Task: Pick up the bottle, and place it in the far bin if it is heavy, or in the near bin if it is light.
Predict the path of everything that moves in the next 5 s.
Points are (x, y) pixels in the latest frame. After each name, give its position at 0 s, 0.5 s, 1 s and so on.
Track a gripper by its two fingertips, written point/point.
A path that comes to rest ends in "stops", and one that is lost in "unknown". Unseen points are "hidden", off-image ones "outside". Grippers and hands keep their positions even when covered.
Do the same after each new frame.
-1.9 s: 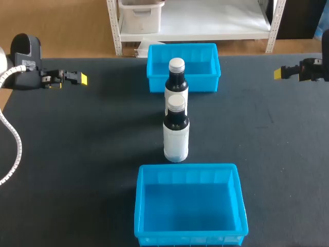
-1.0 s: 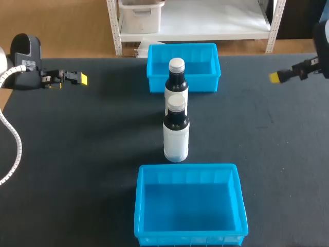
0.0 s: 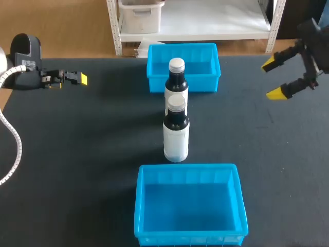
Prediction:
dark bottle with white label and cap: (176, 130) (176, 130) (176, 130) (176, 130) (176, 130) (176, 130) (176, 130) (182, 125) (195, 111) (208, 98) (213, 99)
robot's right gripper: (268, 95)/(263, 70) (232, 115)/(226, 92) (208, 127)/(204, 101) (191, 125)/(188, 101) (180, 127)/(178, 104) (173, 129)/(171, 106) (170, 126)/(169, 107) (170, 121)/(169, 110) (179, 107)/(179, 96) (202, 88)/(202, 77) (224, 81)/(224, 70)

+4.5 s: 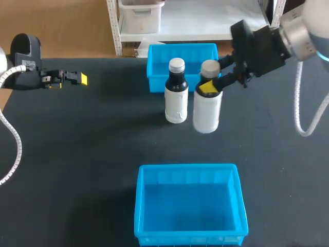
dark bottle with white label and cap: (208, 98) (213, 99) (219, 100) (209, 111) (180, 145) (168, 165) (165, 176) (165, 179) stops
robot's right gripper: (202, 88)/(202, 77) (224, 81)/(224, 70) (230, 85)/(230, 73) (202, 100)/(200, 86) (172, 140)/(167, 124) (161, 160)/(155, 145) (160, 172)/(152, 157) (161, 175)/(153, 161) (161, 176)/(152, 162) (170, 182)/(153, 153) (204, 147)/(194, 121)

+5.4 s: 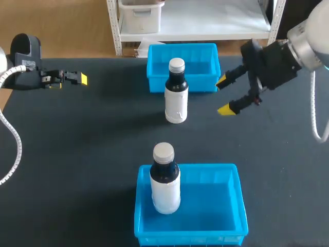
dark bottle with white label and cap: (176, 92) (176, 92) (176, 92) (176, 92) (176, 92) (176, 92) (178, 87) (193, 74) (218, 64) (245, 61) (261, 52)
robot's right gripper: (220, 111)/(218, 87) (202, 94)/(202, 73) (189, 86)/(188, 67) (177, 85)/(176, 66) (171, 87)/(171, 68) (171, 81)/(171, 72) (172, 78)/(172, 69) (186, 62)/(185, 52) (212, 52)/(211, 43) (240, 49)/(240, 39) (258, 39)/(258, 30)

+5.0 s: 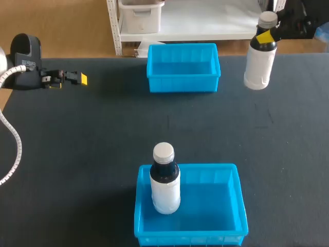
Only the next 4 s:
dark bottle with white label and cap: (261, 52) (243, 39) (226, 27) (202, 32) (179, 37) (167, 43) (166, 47) stops
robot's right gripper: (258, 39)/(258, 30) (248, 26)/(247, 16) (223, 13)/(223, 4) (189, 15)/(190, 7) (168, 24)/(170, 16) (159, 32)/(162, 25) (158, 36)/(162, 28) (158, 37)/(163, 30) (162, 39)/(172, 24)

